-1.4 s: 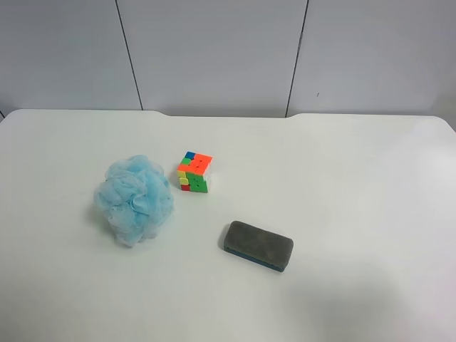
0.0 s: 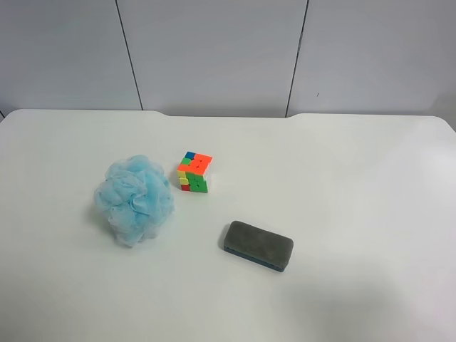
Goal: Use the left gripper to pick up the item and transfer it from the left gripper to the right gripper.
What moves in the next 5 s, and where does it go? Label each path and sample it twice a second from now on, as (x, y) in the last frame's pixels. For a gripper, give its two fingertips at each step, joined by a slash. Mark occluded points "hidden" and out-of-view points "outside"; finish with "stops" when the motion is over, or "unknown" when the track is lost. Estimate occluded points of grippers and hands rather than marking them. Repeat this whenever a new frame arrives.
light blue mesh bath sponge: (134, 200) (134, 200) (134, 200) (134, 200) (134, 201) (134, 205) (134, 200) (141, 168) (188, 163) (234, 164) (260, 165)
left gripper: outside outside outside (113, 194)/(107, 189) (138, 201)/(122, 190) (151, 207)/(134, 196) (149, 195)/(142, 189) (161, 153)/(152, 149) (209, 144)/(200, 140) (253, 141)/(243, 137) (276, 140)/(266, 136)

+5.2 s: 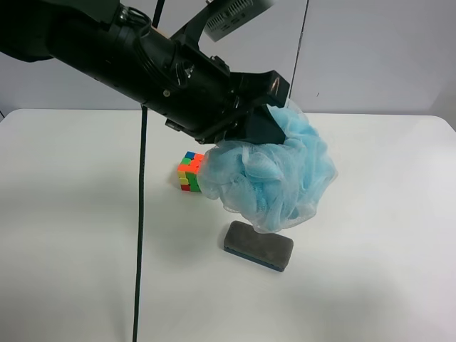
light blue mesh bath sponge: (268, 167) (270, 170) (273, 172) (272, 175) (268, 178) (254, 182) (249, 181) (244, 177) (243, 179) (241, 181) (240, 183)
left gripper: (283, 141)/(273, 138) (281, 143)/(271, 139) (279, 145)/(270, 140) (279, 146)/(269, 142) (278, 149)/(269, 144) (276, 156)/(267, 151) (279, 157)/(262, 150) (277, 144)/(224, 132) (196, 115)/(139, 111) (116, 86)/(54, 89) (67, 68)/(4, 76)
right gripper: outside outside (389, 188)/(440, 156) (350, 189)/(395, 149) (288, 194)/(322, 143) (246, 212)/(272, 164) (256, 203)/(262, 188) (257, 193)/(263, 179) (257, 196)/(263, 182) (257, 199)/(262, 186) (257, 202)/(262, 188)

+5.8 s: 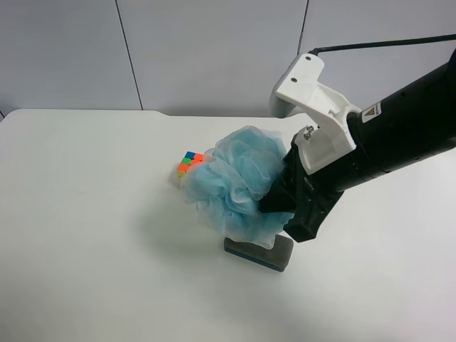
light blue mesh bath sponge: (239, 187) (239, 187) (280, 178) (303, 172) (310, 173) (308, 178) (312, 179) stops
right gripper: (258, 204)/(263, 191) (258, 204)/(263, 191) (289, 194)/(291, 184) (303, 180)/(305, 172) (304, 180)/(306, 173) (297, 190)/(300, 175) (306, 188)/(311, 165) (328, 172)/(334, 158) outside outside outside

